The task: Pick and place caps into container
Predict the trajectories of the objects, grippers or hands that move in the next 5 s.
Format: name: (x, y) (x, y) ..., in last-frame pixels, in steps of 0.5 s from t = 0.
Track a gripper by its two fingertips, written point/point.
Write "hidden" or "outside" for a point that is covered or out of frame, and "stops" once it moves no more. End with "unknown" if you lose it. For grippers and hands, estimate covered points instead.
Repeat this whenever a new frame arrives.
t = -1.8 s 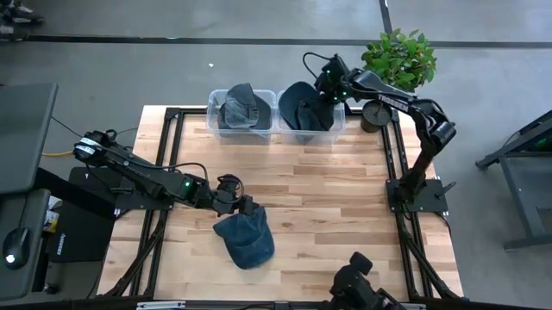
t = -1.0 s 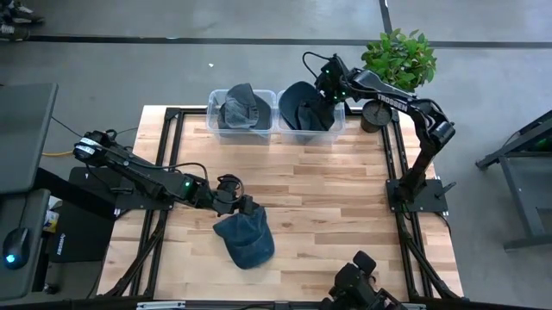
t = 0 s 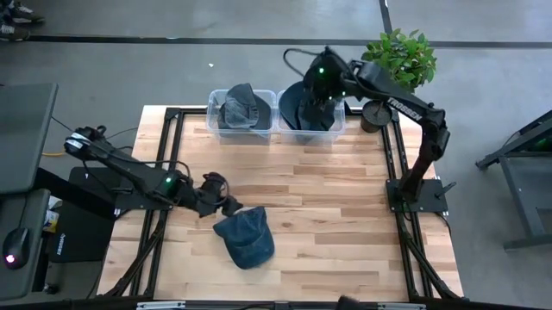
blue denim cap: (246, 238) (246, 238) (246, 238) (246, 238) (246, 238) (254, 237) (277, 227) (285, 221) stops
robot's left gripper: (234, 202)/(243, 206) (212, 218)/(222, 223) (200, 229)/(209, 237) (202, 236)/(207, 242) (212, 242)/(212, 242) (232, 245)/(232, 245) (259, 220)/(259, 220) (275, 195)/(275, 195) (268, 216)/(268, 216) (265, 238)/(265, 238) (276, 240)/(276, 240)
robot's right gripper: (304, 103)/(310, 92) (293, 144)/(297, 131) (291, 160)/(296, 147) (291, 163)/(296, 150) (300, 161)/(307, 148) (323, 160)/(330, 147) (343, 169)/(351, 158) (326, 194)/(332, 184) (320, 200)/(326, 190) (318, 196)/(323, 186) (317, 192)/(323, 182)

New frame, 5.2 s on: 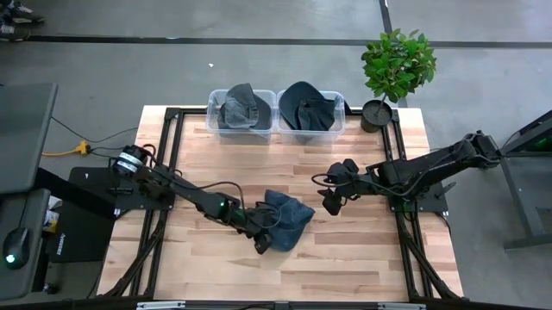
blue denim cap: (285, 221) (288, 210) (293, 197) (295, 191) (294, 191) (292, 191) (292, 191) (294, 190) (302, 186) (315, 177) (330, 163)
robot's left gripper: (273, 238)/(273, 238) (276, 229)/(276, 229) (282, 207)/(282, 207) (282, 206)/(282, 206) (273, 205)/(273, 205) (266, 204)/(266, 204) (262, 206)/(262, 206) (258, 206)/(258, 206) (251, 195)/(252, 196) (269, 172)/(272, 178) (294, 151)/(301, 162)
robot's right gripper: (317, 192)/(323, 182) (318, 192)/(323, 182) (318, 194)/(323, 184) (313, 180)/(315, 168) (312, 194)/(311, 182) (312, 196)/(311, 184) (309, 198)/(308, 188) (308, 196)/(308, 196) (313, 196)/(313, 196) (328, 185)/(328, 185) (344, 171)/(344, 170)

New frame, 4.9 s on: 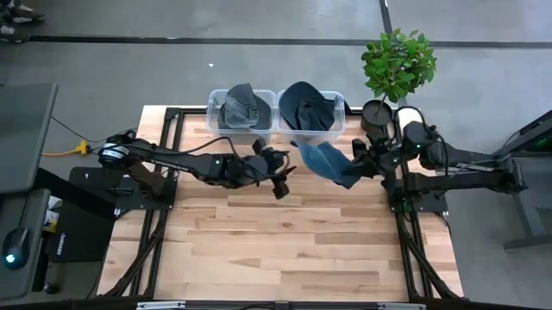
blue denim cap: (328, 164) (341, 160) (335, 156) (327, 155) (328, 150) (329, 150) (324, 147) (320, 145) (319, 143) (319, 137) (317, 127)
robot's left gripper: (291, 156)/(296, 166) (307, 142)/(312, 153) (310, 136)/(315, 148) (317, 141)/(321, 156) (319, 146)/(321, 160) (317, 139)/(319, 154) (316, 136)/(319, 151) (315, 132)/(318, 143) (315, 132)/(315, 133) (313, 130)/(313, 130) (308, 122)/(308, 122)
robot's right gripper: (342, 171)/(342, 171) (359, 167)/(359, 167) (357, 164)/(357, 164) (348, 164)/(348, 164) (350, 155)/(350, 155) (353, 156)/(353, 155) (344, 153)/(344, 153) (342, 152)/(342, 151) (344, 154)/(343, 154) (351, 153)/(345, 150) (355, 130)/(349, 125)

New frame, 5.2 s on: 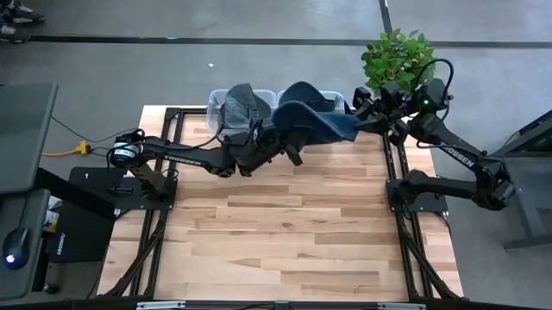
blue denim cap: (316, 123) (312, 118) (306, 111) (306, 111) (305, 112) (304, 113) (305, 115) (305, 116) (310, 105) (307, 101) (306, 100)
robot's left gripper: (306, 120)/(306, 120) (303, 117)/(303, 117) (297, 113)/(297, 113) (296, 116)/(296, 116) (298, 112)/(298, 112) (301, 117)/(301, 117) (302, 122)/(302, 122) (302, 123)/(302, 123) (291, 105)/(299, 110) (280, 90)/(292, 101) (279, 80)/(285, 91)
robot's right gripper: (355, 126)/(350, 121) (357, 110)/(353, 105) (358, 103)/(355, 96) (350, 104)/(351, 87) (338, 125)/(341, 107) (318, 127)/(321, 110) (316, 118)/(321, 102) (319, 109)/(319, 108) (325, 95)/(326, 94) (319, 86)/(319, 85) (311, 84)/(312, 83)

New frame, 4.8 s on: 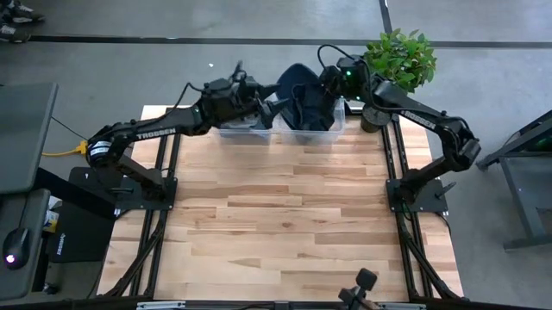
robot's left gripper: (282, 89)/(290, 100) (274, 72)/(278, 83) (270, 71)/(271, 82) (270, 71)/(271, 83) (270, 72)/(271, 83) (270, 72)/(271, 83) (270, 72)/(271, 83) (270, 73)/(271, 84) (266, 78)/(266, 88) (252, 98)/(253, 103) (235, 112)/(235, 115)
robot's right gripper: (312, 85)/(313, 84) (309, 88)/(310, 87) (316, 96)/(316, 96) (316, 105)/(317, 105) (317, 108)/(320, 105) (314, 101)/(321, 95) (317, 104)/(324, 96) (321, 100)/(328, 91) (315, 106)/(321, 96) (323, 128)/(328, 120) (337, 139)/(339, 133)

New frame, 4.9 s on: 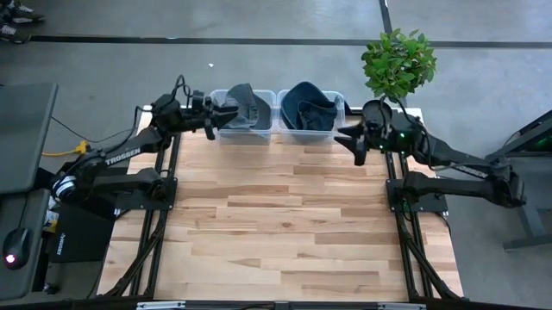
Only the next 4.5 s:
robot's left gripper: (238, 109)/(239, 111) (238, 128)/(238, 130) (234, 140)/(234, 142) (218, 138)/(219, 140) (212, 135)/(212, 137) (215, 143)/(216, 146) (221, 157)/(221, 157) (214, 164)/(214, 164) stops
robot's right gripper: (333, 136)/(336, 129) (340, 150)/(341, 149) (338, 162)/(338, 162) (348, 157)/(348, 157) (351, 155)/(351, 155) (347, 166)/(347, 166) stops

